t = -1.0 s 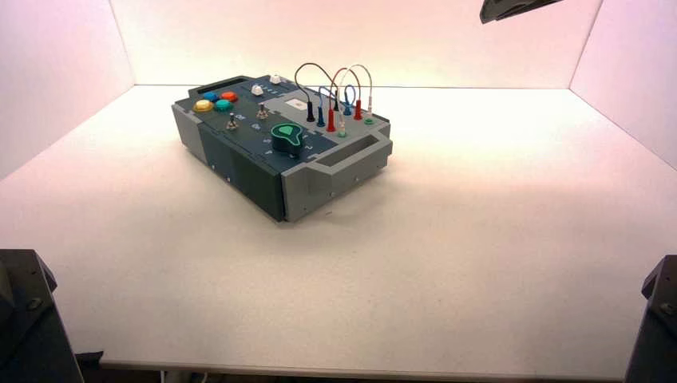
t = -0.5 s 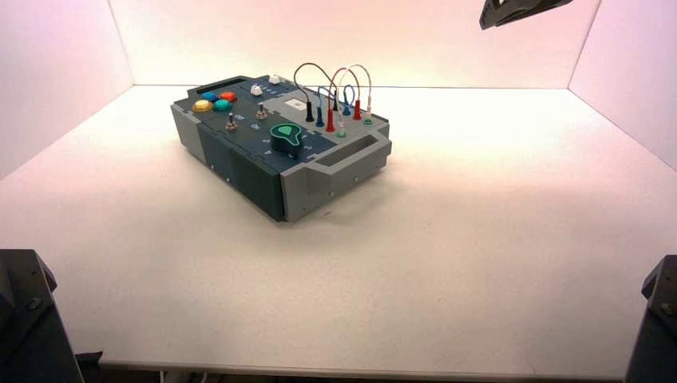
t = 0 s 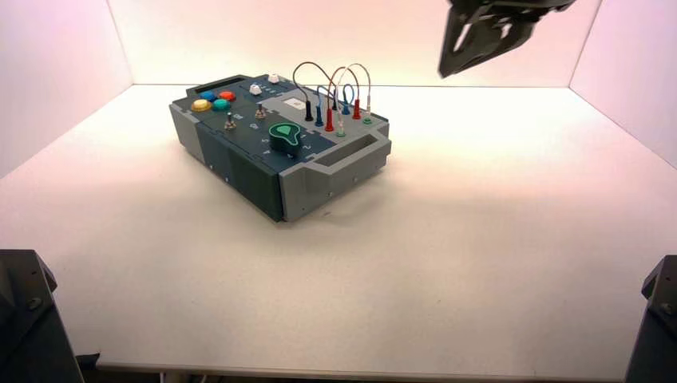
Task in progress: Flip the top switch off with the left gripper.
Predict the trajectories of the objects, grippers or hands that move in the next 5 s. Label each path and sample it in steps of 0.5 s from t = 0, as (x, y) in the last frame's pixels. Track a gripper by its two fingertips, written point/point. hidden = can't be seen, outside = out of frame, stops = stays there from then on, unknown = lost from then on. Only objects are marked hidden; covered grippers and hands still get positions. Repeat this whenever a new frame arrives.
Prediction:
robot's left gripper: outside (174, 7)/(186, 10) (198, 21)/(208, 24) (223, 44)/(233, 47) (246, 68)/(255, 71) (257, 80)/(265, 85) (262, 106)/(267, 109) (264, 100)/(269, 103) (260, 96)/(266, 99) (256, 92)/(261, 95) (253, 89)/(258, 91)
robot's right gripper: (437, 67)/(470, 60) (423, 105)/(426, 105) (380, 115)/(381, 114) (364, 136)/(364, 136) (363, 144)/(363, 144) (362, 149)/(362, 148) stops

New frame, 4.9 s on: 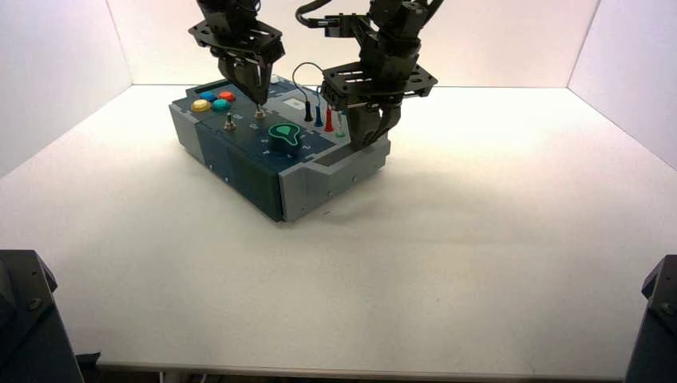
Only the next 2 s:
robot's left gripper: (255, 91)/(260, 93) (248, 28)/(254, 30) outside (173, 11)/(182, 13) (155, 0)/(183, 7)
robot's right gripper: (361, 150)/(361, 150) (362, 149)/(362, 149) (363, 144)/(363, 144) (366, 98)/(379, 96) (399, 10)/(458, 12)

